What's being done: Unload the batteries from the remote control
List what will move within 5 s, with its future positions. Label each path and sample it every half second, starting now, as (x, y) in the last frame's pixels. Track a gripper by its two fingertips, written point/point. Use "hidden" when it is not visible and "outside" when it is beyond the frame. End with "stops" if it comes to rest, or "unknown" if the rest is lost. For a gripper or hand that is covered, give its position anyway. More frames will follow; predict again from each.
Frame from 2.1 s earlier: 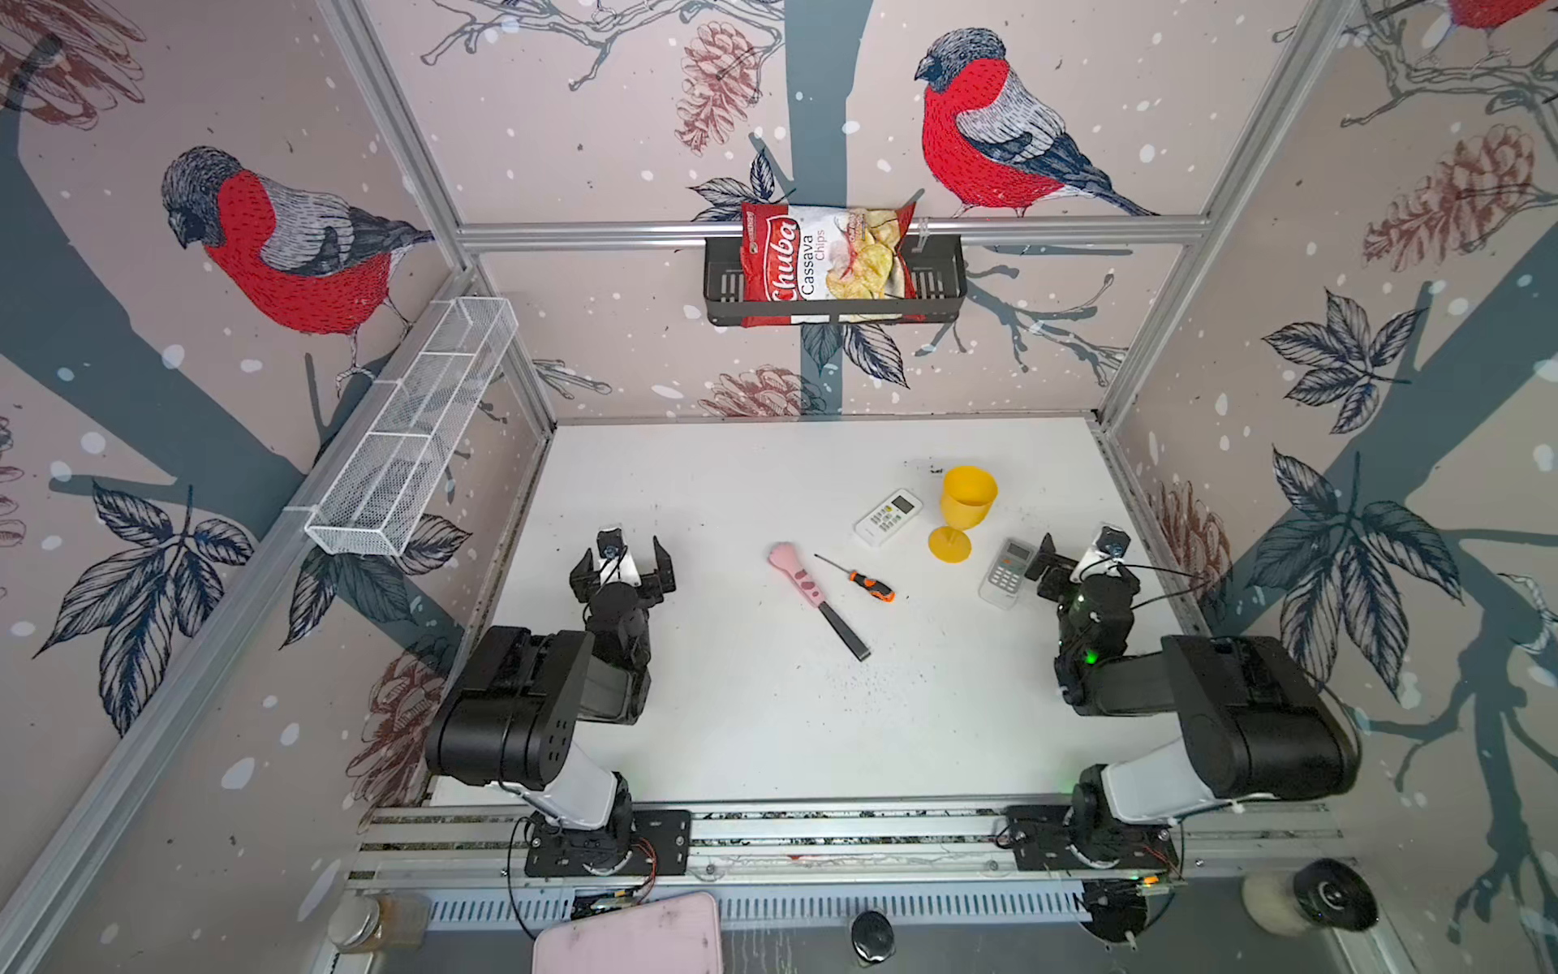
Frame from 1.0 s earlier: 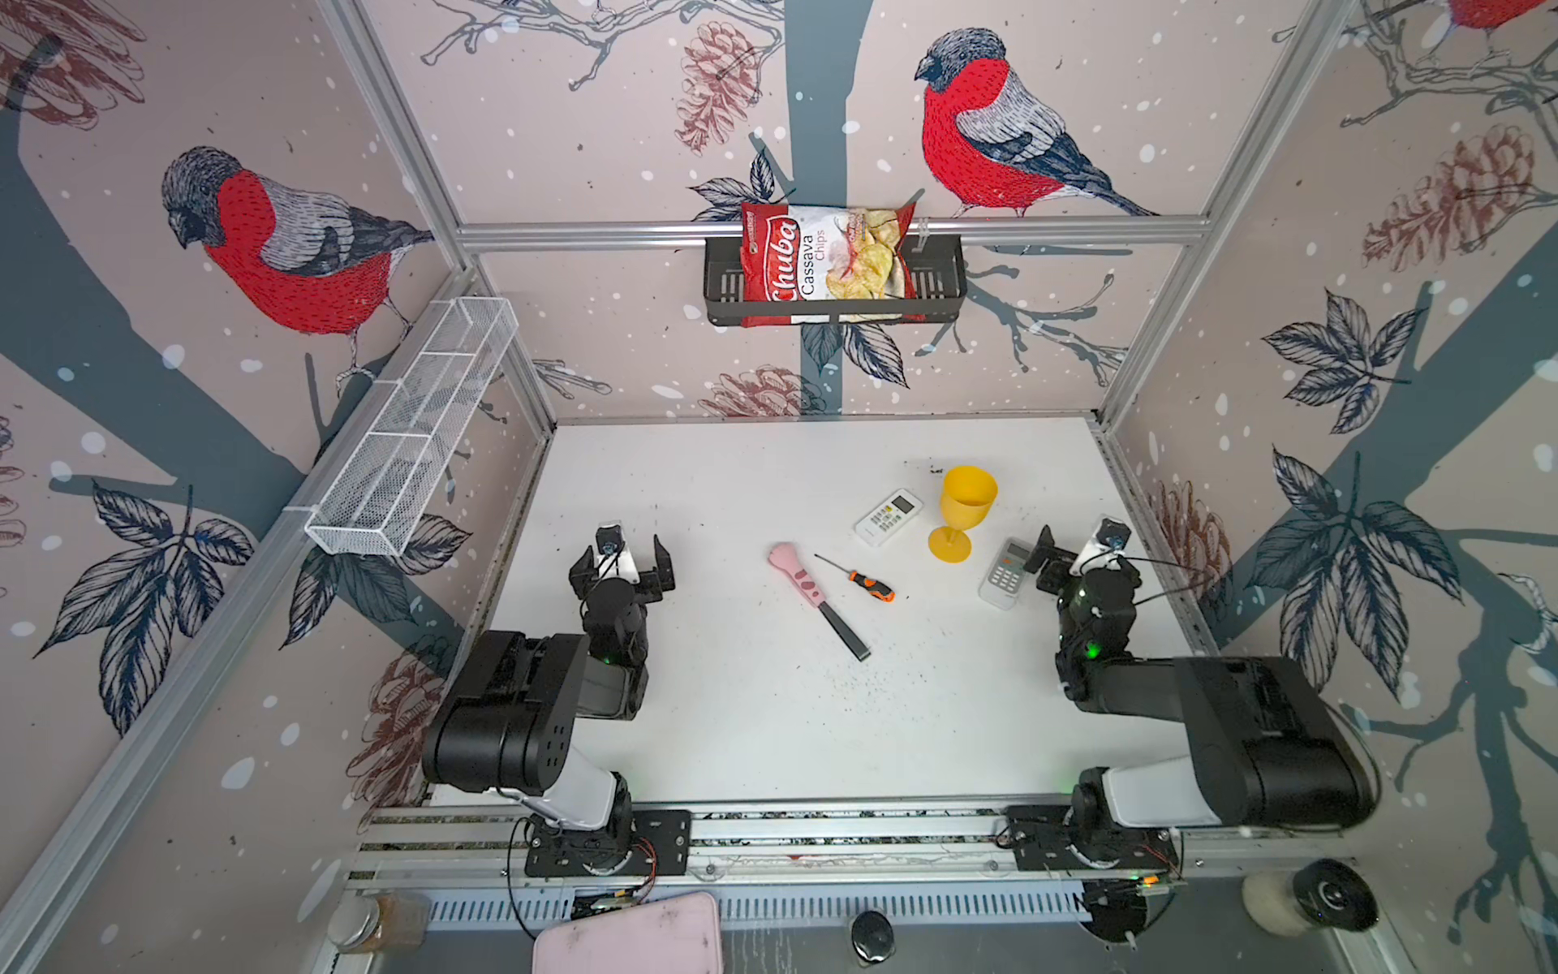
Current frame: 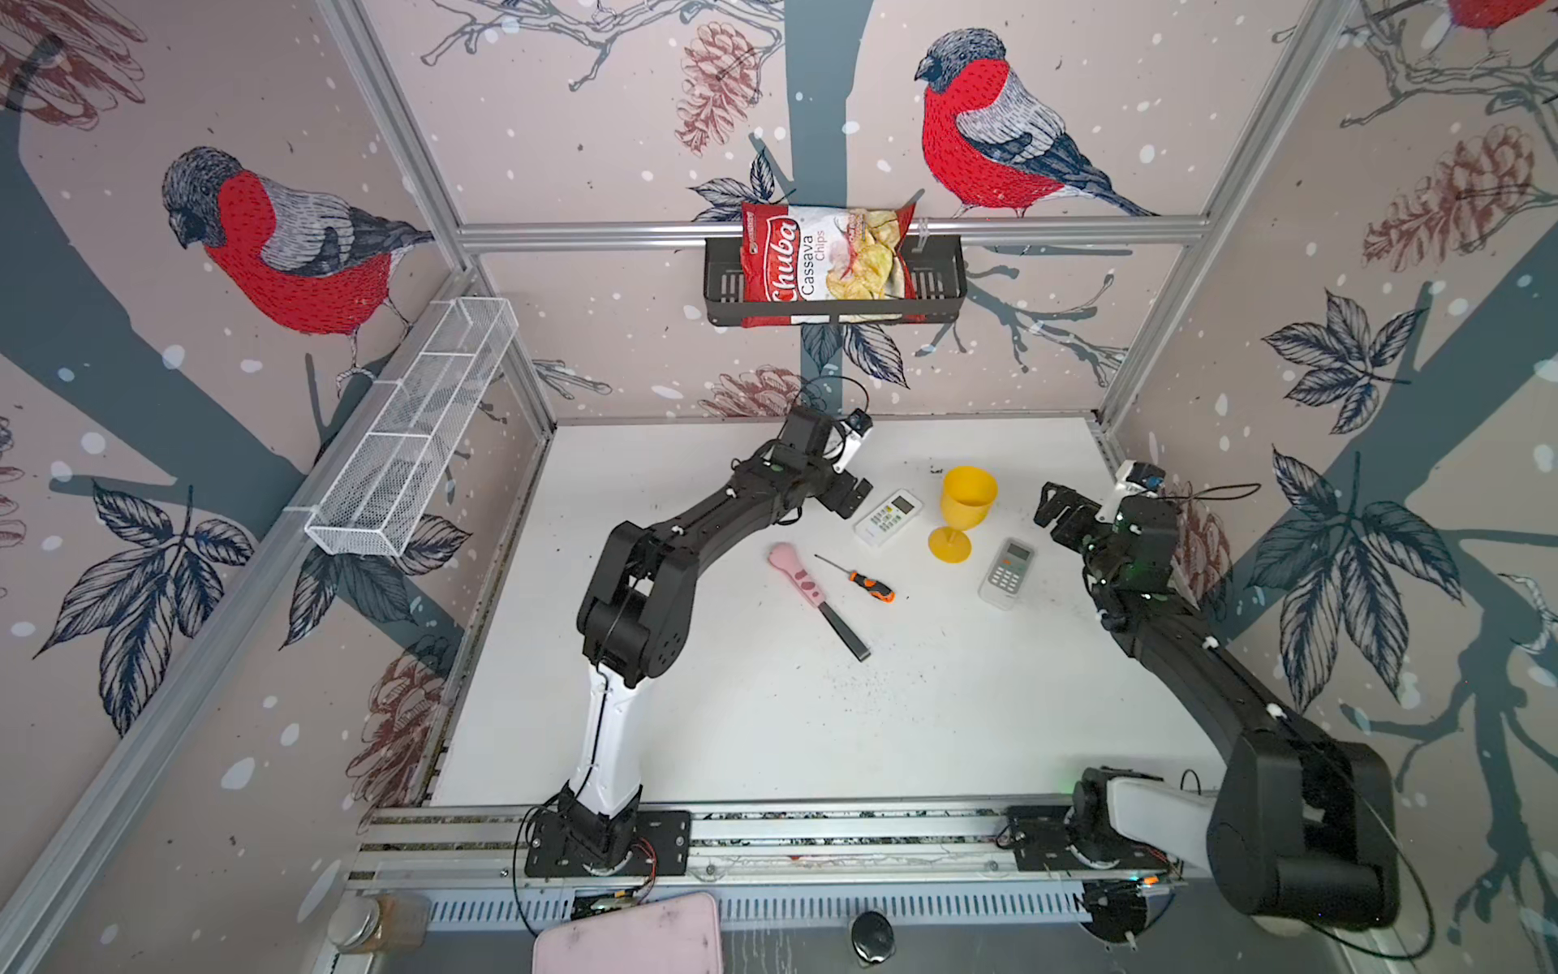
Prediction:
white remote control: (886, 516) (886, 516) (886, 516) (886, 516) (885, 514) (884, 509) (869, 492) (832, 469) (810, 446) stops
white battery cover: hidden hidden hidden hidden hidden hidden hidden (822, 495) (800, 478) stops
robot's left gripper: (829, 454)/(869, 488) (867, 488)/(899, 525) (877, 481)/(911, 516) (878, 485)/(913, 518) (880, 485)/(910, 510) (881, 483)/(903, 500) (869, 464)/(895, 479) (832, 442)/(852, 447) (811, 415)/(821, 419) (811, 401)/(818, 406) (818, 401)/(825, 405)
robot's right gripper: (1048, 487)/(1100, 513) (1026, 490)/(1078, 513) (1018, 493)/(1072, 514) (1017, 491)/(1071, 512) (1015, 492)/(1069, 512) (1015, 491)/(1069, 511) (1005, 483)/(1056, 497) (953, 477)/(983, 470) (869, 467)/(878, 454) (836, 451)/(834, 436) (812, 450)/(809, 433)

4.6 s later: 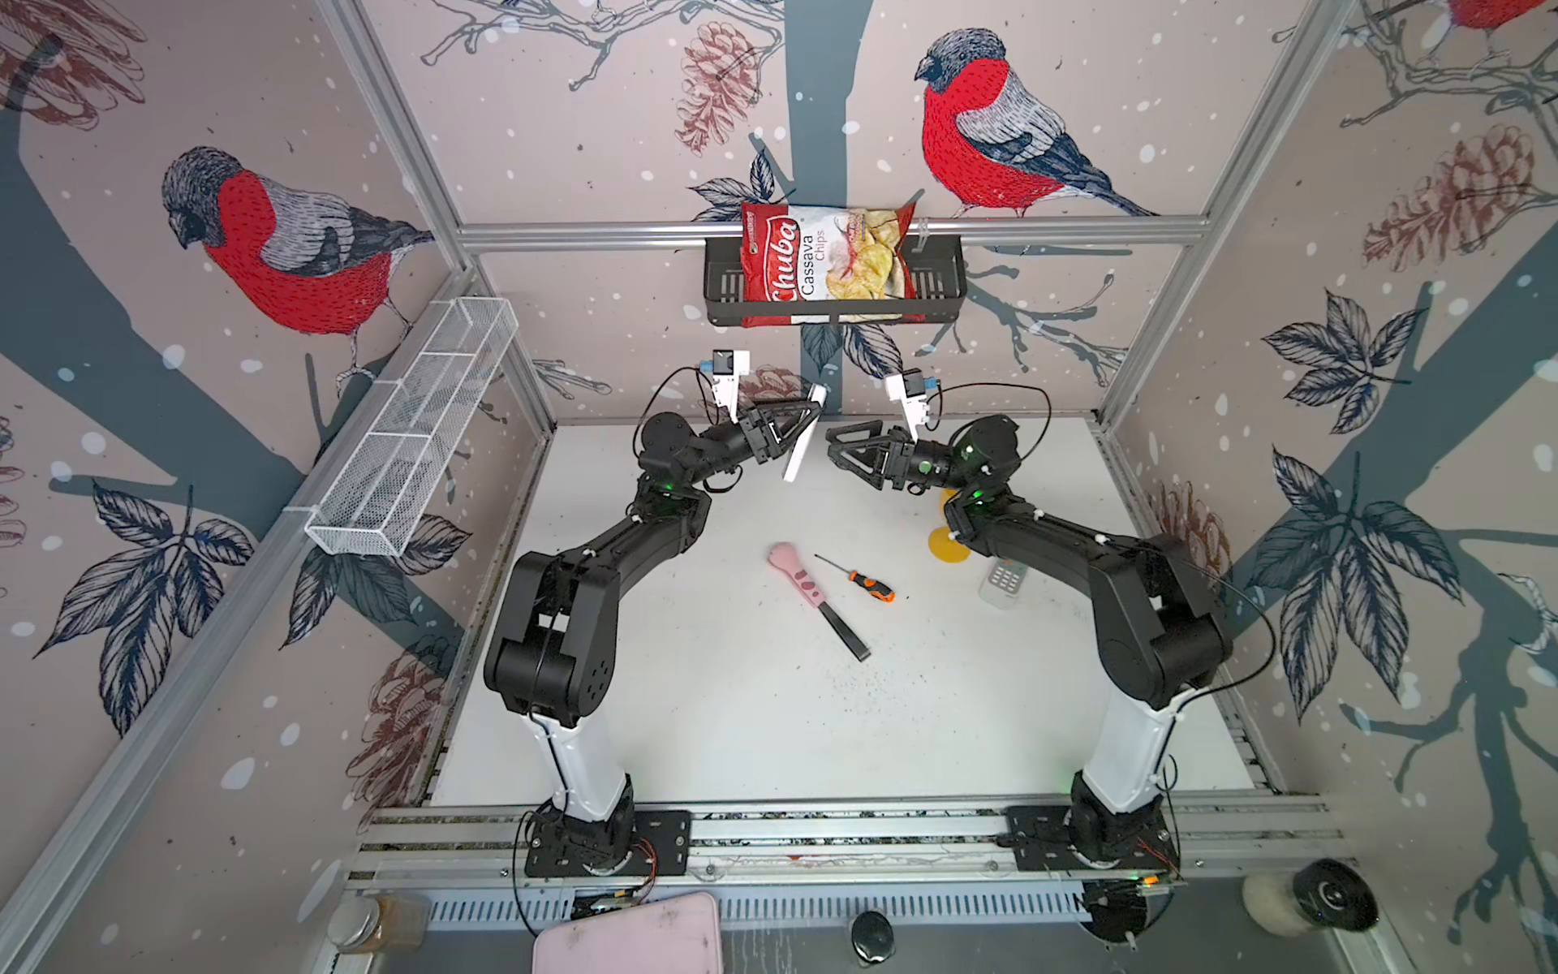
white remote control: (806, 433) (807, 434) (809, 435) (811, 436) (810, 436) (808, 436) (808, 437) (808, 438) (808, 443) (796, 436) (802, 477)
robot's left gripper: (811, 401)/(818, 405) (819, 401)/(825, 405) (819, 400)/(825, 405) (818, 404)/(824, 409) (818, 404)/(824, 409) (816, 405)/(822, 409) (814, 405)/(820, 409) (815, 409)/(823, 414) (800, 410)/(812, 417) (738, 451)/(768, 449) (712, 531)/(757, 529)
robot's right gripper: (831, 449)/(828, 434) (808, 450)/(805, 432) (802, 446)/(799, 433) (803, 441)/(802, 434) (802, 443)/(799, 432) (800, 442)/(798, 435) (800, 442)/(797, 436) (800, 444)/(798, 439) (802, 448)/(801, 443) (787, 445)/(801, 439) (794, 505)/(816, 491)

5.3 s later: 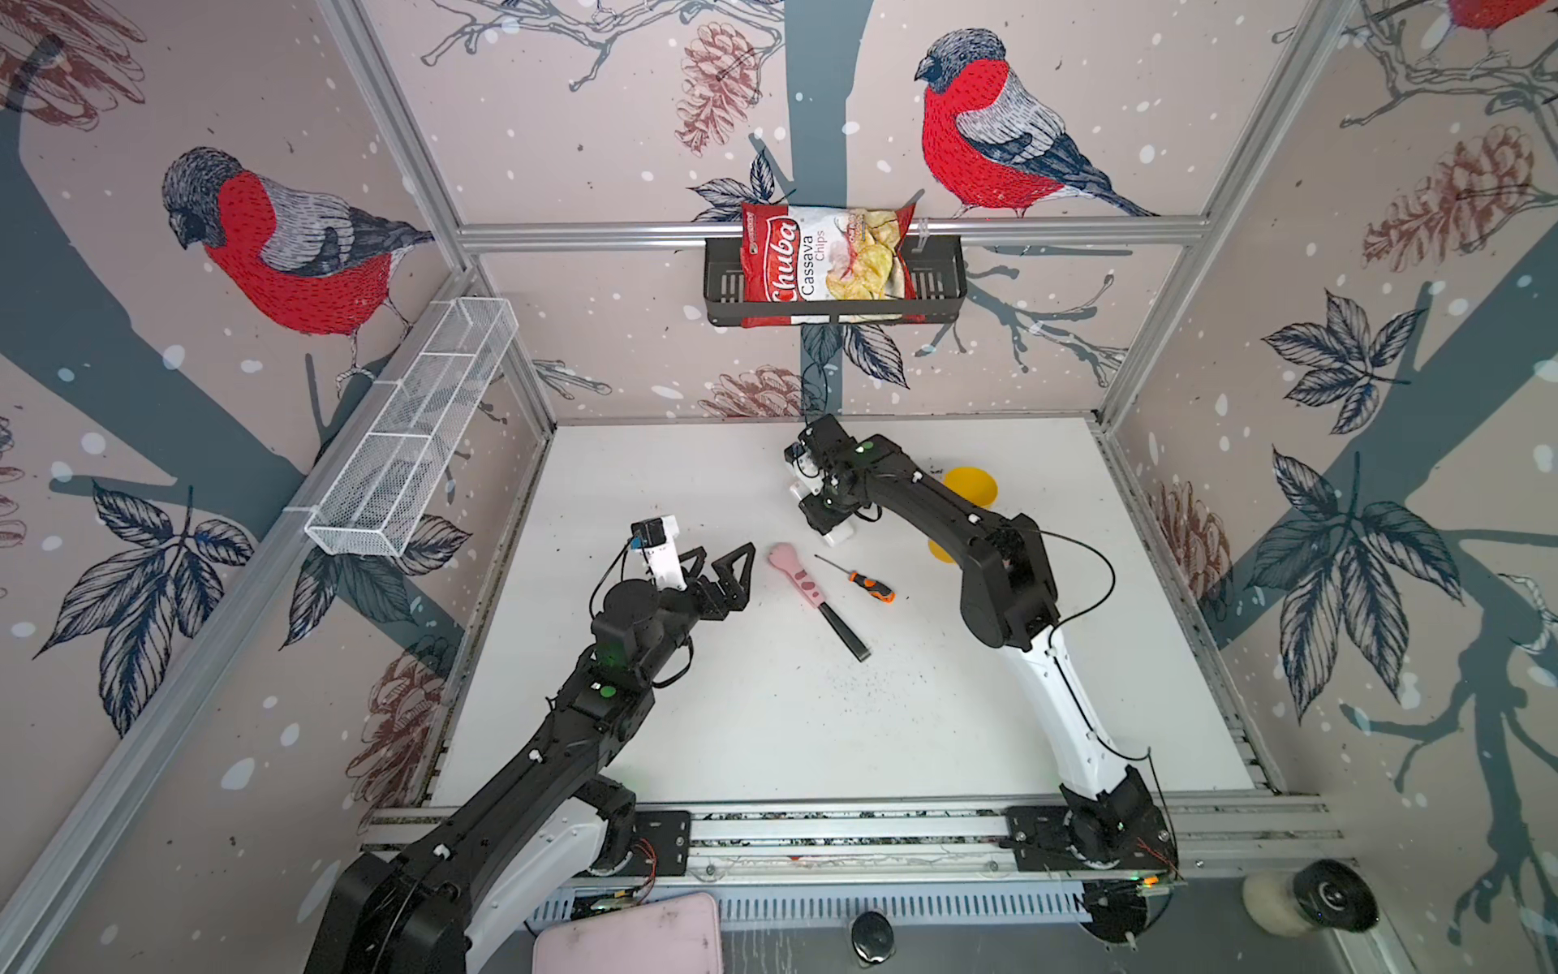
white remote control: (806, 502) (800, 522) (798, 526) hidden hidden (798, 536) stops
pink spatula with dark handle: (818, 599) (818, 599) (817, 599) (816, 601) (817, 608) (818, 614) (824, 624) (834, 639) (845, 653) (857, 672) (857, 672)
orange and black screwdriver: (857, 580) (857, 580) (857, 581) (855, 579) (850, 566) (844, 553) stops
robot's left gripper: (706, 548)/(752, 546) (707, 552)/(752, 549) (705, 557)/(750, 554) (702, 562)/(748, 559) (699, 575)/(744, 573) (697, 579)/(741, 577) (695, 581)/(740, 579) (695, 581)/(741, 578) (696, 569)/(741, 567) (715, 558)/(767, 558) (728, 501)/(781, 500)
robot's right gripper: (810, 523)/(832, 506) (805, 540)/(826, 522) (795, 550)/(826, 522) (781, 571)/(812, 535) (781, 598)/(813, 558) (800, 601)/(828, 571) (803, 595)/(827, 574) (805, 600)/(828, 581) (818, 632)/(841, 612) (842, 648)/(874, 626) (836, 598)/(882, 574)

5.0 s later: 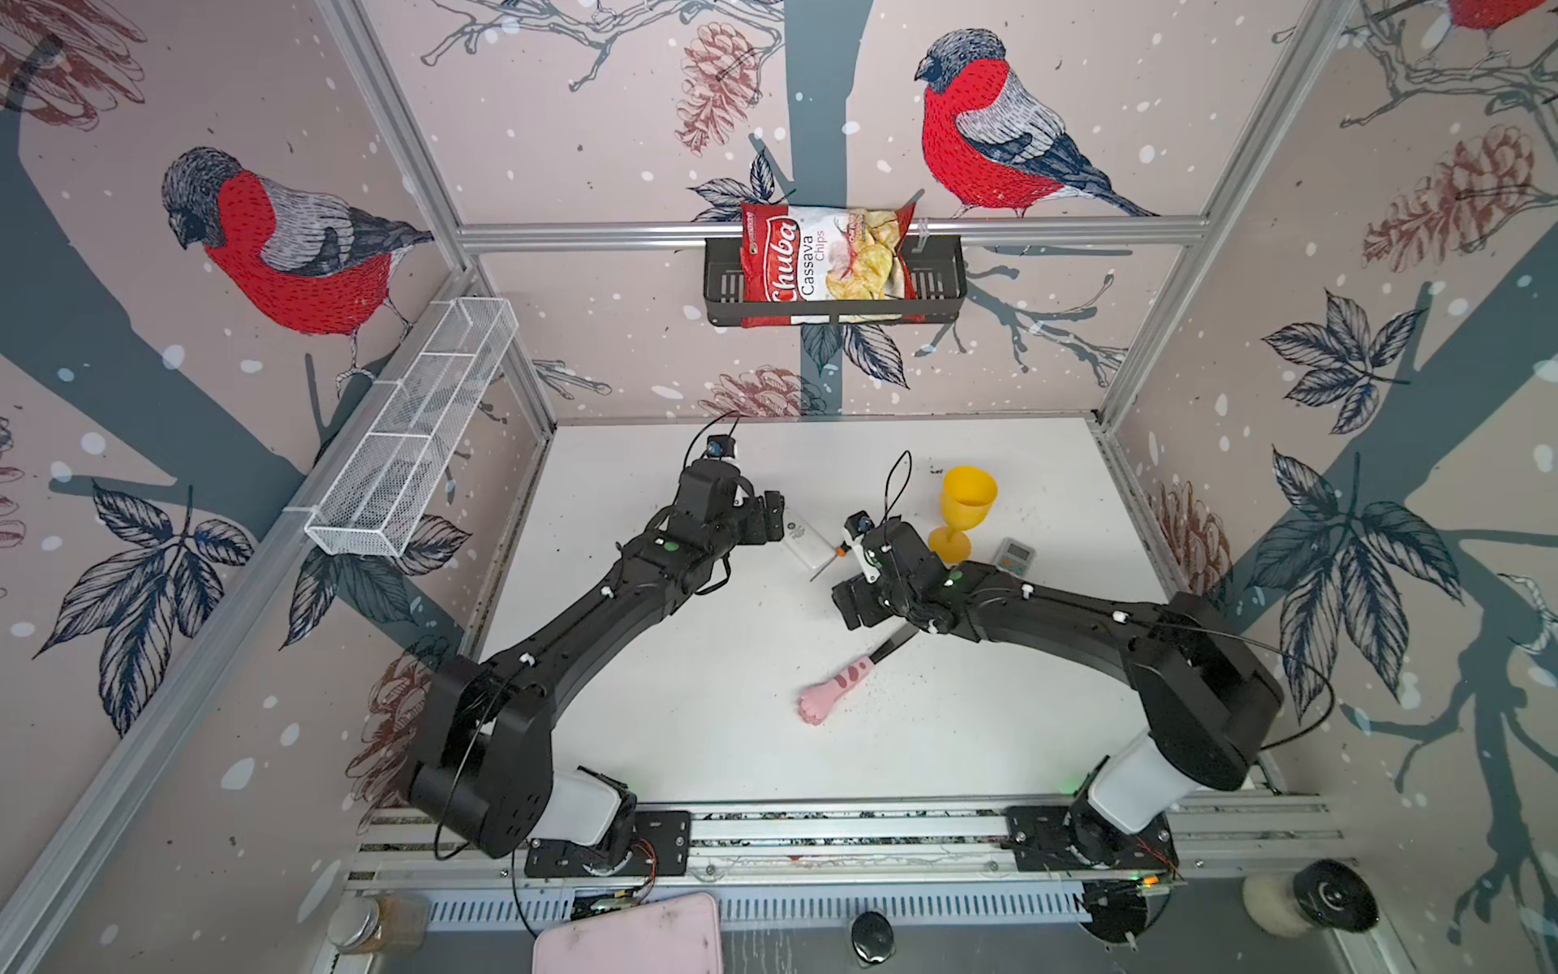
white battery cover: (815, 553) hidden hidden hidden (825, 538) (825, 538) (825, 538) (825, 535) (821, 532) (816, 527) (812, 521)
orange and black screwdriver: (842, 548) hidden hidden (872, 553) (880, 556) stops
robot's left gripper: (728, 501)/(781, 500) (701, 460)/(755, 453) (701, 461)/(754, 453) (724, 454)/(772, 452) (750, 468)/(792, 491) (778, 483)/(801, 524) (783, 515)/(798, 557) (785, 525)/(797, 560) (790, 532)/(796, 554) (780, 525)/(788, 551) (782, 517)/(790, 545)
robot's right gripper: (836, 598)/(882, 574) (800, 556)/(844, 527) (802, 564)/(843, 533) (818, 554)/(860, 526) (830, 540)/(873, 517) (847, 530)/(890, 514) (846, 529)/(888, 513) (847, 529)/(889, 514) (853, 528)/(895, 515) (841, 522)/(872, 515) (814, 527)/(839, 520)

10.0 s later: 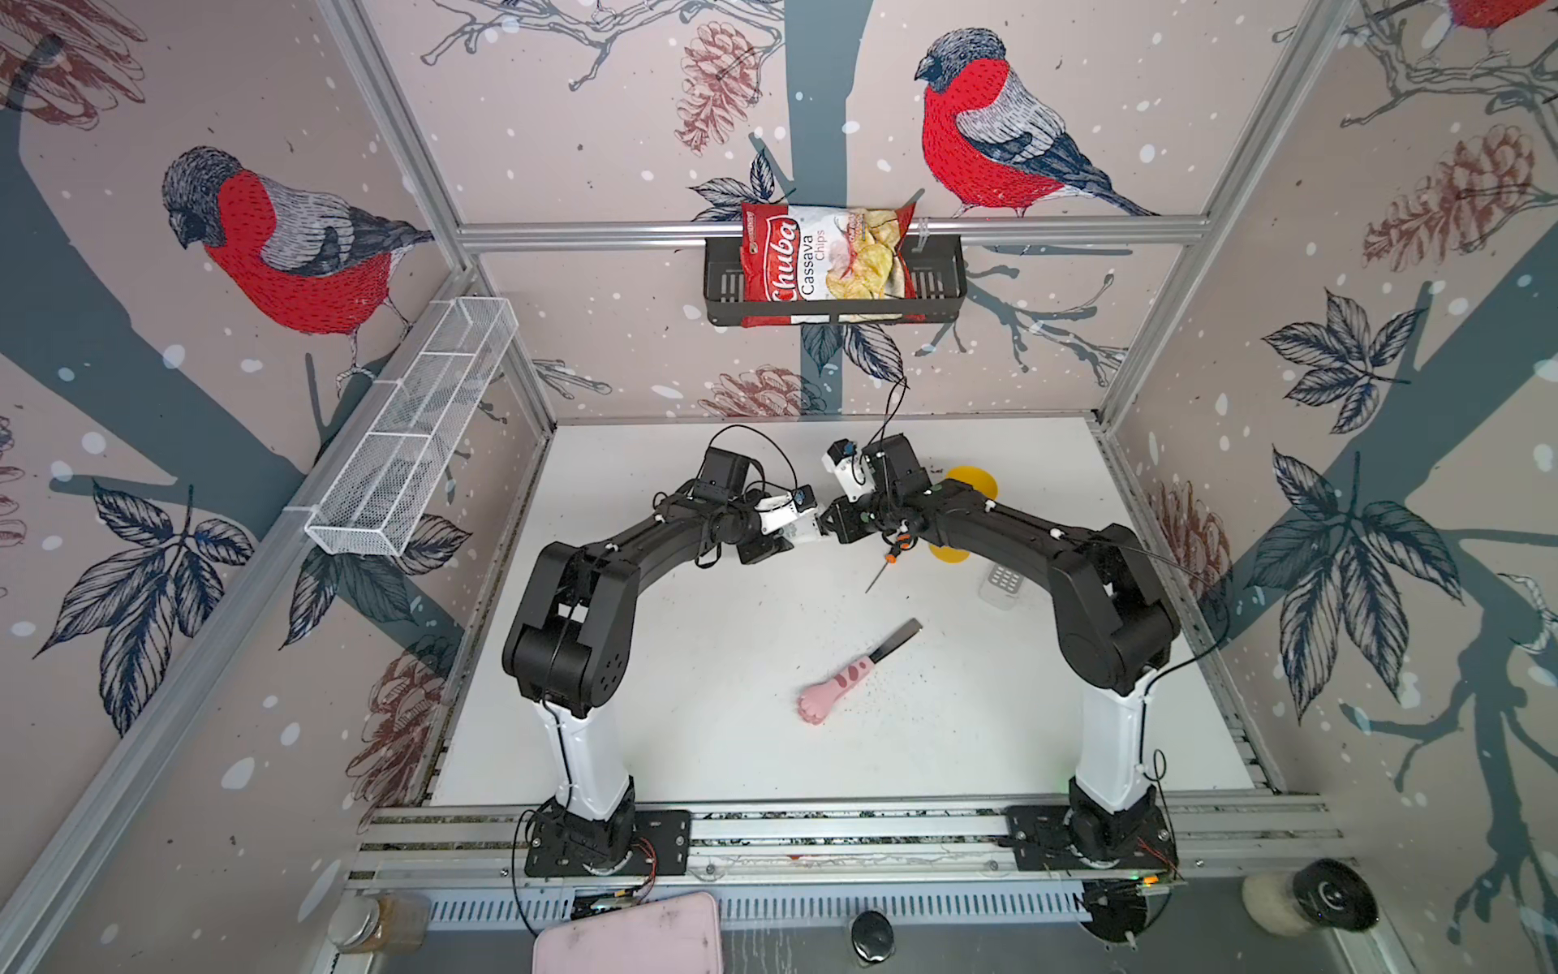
white remote control: (794, 526) (791, 533) (791, 544) (789, 558) (789, 558) (789, 558) (789, 558) (789, 558) (789, 558) hidden hidden
white battery cover: (823, 521) (850, 528) (862, 543) stops
orange and black screwdriver: (889, 558) (889, 558) (889, 558) (889, 558) (889, 558) (889, 560) (886, 560) (888, 558) (888, 537) (886, 494) (884, 453)
robot's left gripper: (783, 518)/(791, 545) (782, 524)/(791, 551) (781, 534)/(790, 561) (777, 544)/(787, 580) (762, 505)/(786, 554) (786, 483)/(824, 528) (773, 497)/(827, 531) (782, 518)/(831, 543) (797, 527)/(836, 547) (823, 495)/(844, 506) (866, 475)/(887, 488)
robot's right gripper: (822, 520)/(827, 518) (839, 520)/(844, 518) (843, 524)/(866, 517) (854, 518)/(880, 514) (874, 525)/(909, 525) (872, 539)/(907, 540) (872, 552)/(903, 554) (883, 546)/(895, 547) (877, 536)/(886, 537) (868, 464)/(875, 464) (879, 447)/(886, 449)

